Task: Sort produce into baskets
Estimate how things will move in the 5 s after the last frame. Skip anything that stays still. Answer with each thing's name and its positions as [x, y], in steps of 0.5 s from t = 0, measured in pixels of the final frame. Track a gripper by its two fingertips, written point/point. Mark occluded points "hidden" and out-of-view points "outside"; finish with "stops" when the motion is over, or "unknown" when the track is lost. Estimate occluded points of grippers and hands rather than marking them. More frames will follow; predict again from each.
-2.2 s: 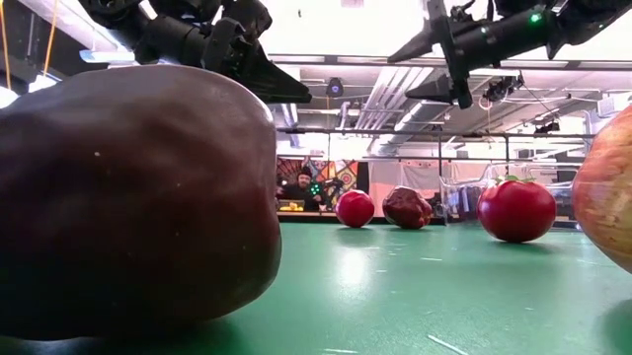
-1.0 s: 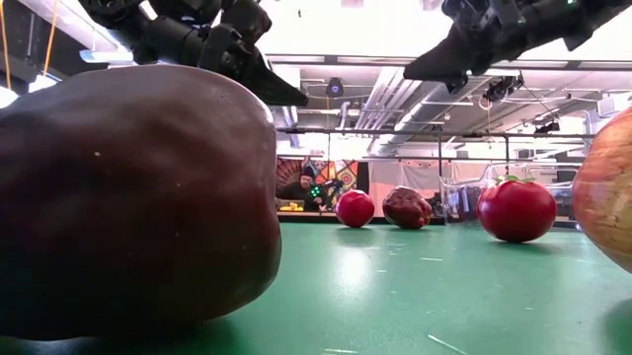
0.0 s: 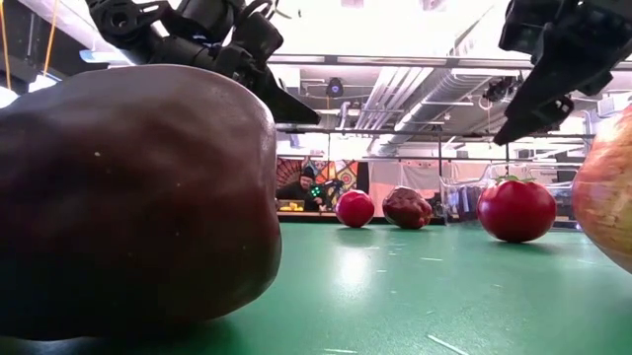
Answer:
small round red fruit: hidden hidden hidden hidden hidden hidden hidden hidden [460, 80] [436, 56] [412, 33]
robot's left gripper: [318, 108]/[317, 107] [320, 108]/[316, 104] [320, 108]/[316, 104] [321, 108]/[318, 104] [321, 108]/[318, 104] [321, 108]/[318, 104] [321, 107]/[319, 104] [324, 101]/[321, 98] [322, 77]/[319, 90] [320, 10]/[320, 30] outside
robot's right gripper: [507, 120]/[497, 145] [540, 128]/[519, 156] outside outside outside outside outside outside [439, 84]/[441, 101] [390, 2]/[384, 48] outside/[383, 40]

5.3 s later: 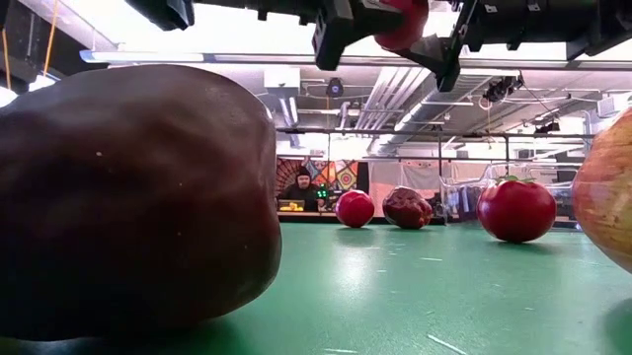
small round red fruit: [397, 19] [398, 17] [406, 0] [401, 10] [406, 4] stops
robot's left gripper: outside/[403, 8] outside/[401, 13] outside outside outside/[394, 19] outside outside outside outside outside outside
robot's right gripper: outside/[383, 39] outside/[383, 32] outside/[387, 15] outside/[385, 26] outside/[389, 9] outside/[388, 9] outside/[386, 15] outside/[386, 16] outside/[387, 6] outside/[386, 16] outside/[383, 25]

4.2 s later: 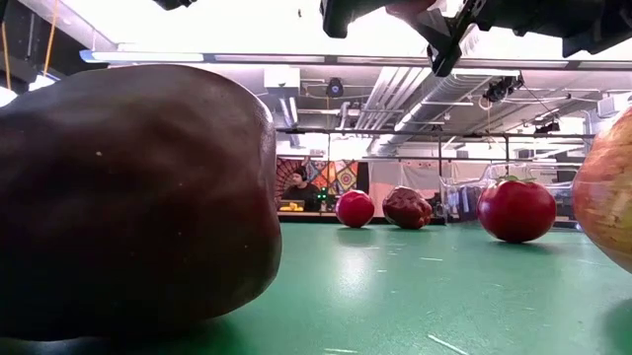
small round red fruit: [409, 0] [408, 0] [407, 1] [402, 11] [393, 32] [368, 87] [337, 111] [275, 96] [213, 82] hidden hidden
robot's left gripper: outside outside outside outside/[409, 3] [386, 6]/[396, 33] [366, 54]/[376, 78] [346, 85]/[353, 108] [282, 69]/[290, 84] [209, 65]/[223, 69] [166, 95]/[182, 96] [153, 148]/[168, 150]
robot's right gripper: outside/[388, 5] outside/[384, 25] outside/[384, 24] outside/[399, 28] outside/[410, 27] [427, 14]/[419, 45] [424, 36]/[422, 46] [424, 38]/[422, 47] [424, 39]/[422, 47] [424, 39]/[422, 48] [425, 45]/[423, 53]

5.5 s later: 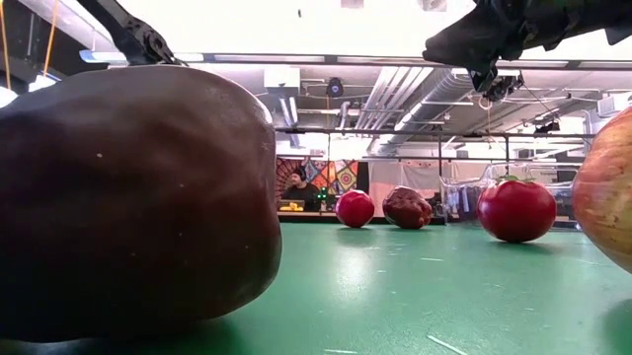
robot's left gripper: [152, 169]/[167, 172] [151, 173]/[166, 176] [148, 174]/[163, 177] [150, 174]/[160, 177] [152, 173]/[161, 177] [151, 174]/[164, 177] [151, 174]/[164, 177] [152, 175]/[164, 177] [154, 176]/[166, 177] [153, 170]/[165, 174] [177, 135]/[187, 135]

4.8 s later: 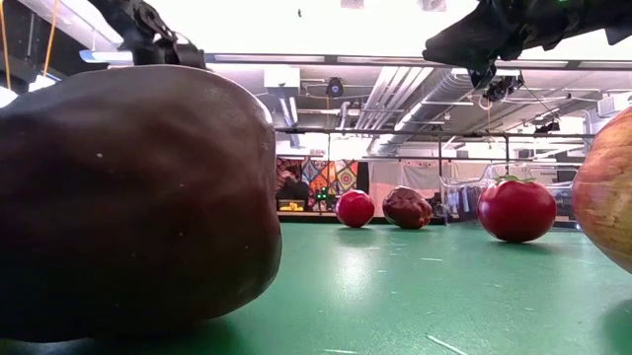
robot's left gripper: [160, 147]/[171, 153] [198, 120]/[205, 116] [207, 129]/[207, 120] [239, 112]/[236, 110] [244, 103]/[243, 103] [246, 101]/[246, 101] [255, 81]/[255, 81] [255, 80]/[255, 80] [262, 93]/[262, 93] [272, 79]/[272, 79] [268, 72]/[268, 72]
robot's right gripper: [426, 47]/[424, 54] [426, 46]/[424, 54] [426, 48]/[424, 55] [432, 67]/[430, 73] [437, 85]/[434, 90] [410, 94]/[411, 97] [376, 96]/[379, 98] [383, 126]/[387, 125] [392, 141]/[397, 141] [398, 168]/[417, 170] [402, 172]/[426, 172]

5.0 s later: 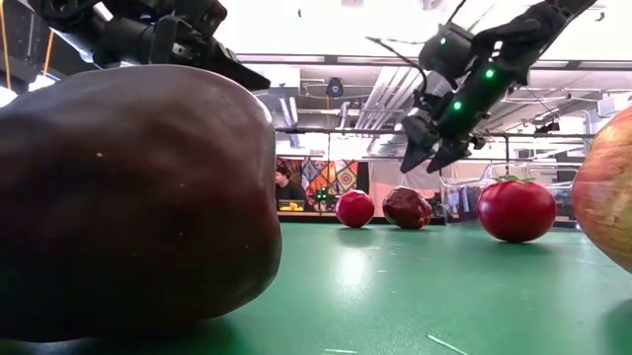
wrinkled reddish-brown fruit: [407, 208] [404, 209] [402, 210] [401, 210] [403, 193] [429, 136] [485, 131] [488, 167] [492, 202] stops
robot's right gripper: [402, 172]/[426, 172] [394, 199]/[416, 196] [389, 205]/[413, 204] [391, 206]/[414, 207] [393, 186]/[415, 188] [419, 126]/[441, 130] [472, 128]/[500, 125] [474, 171]/[502, 167] [467, 190]/[494, 187] stops

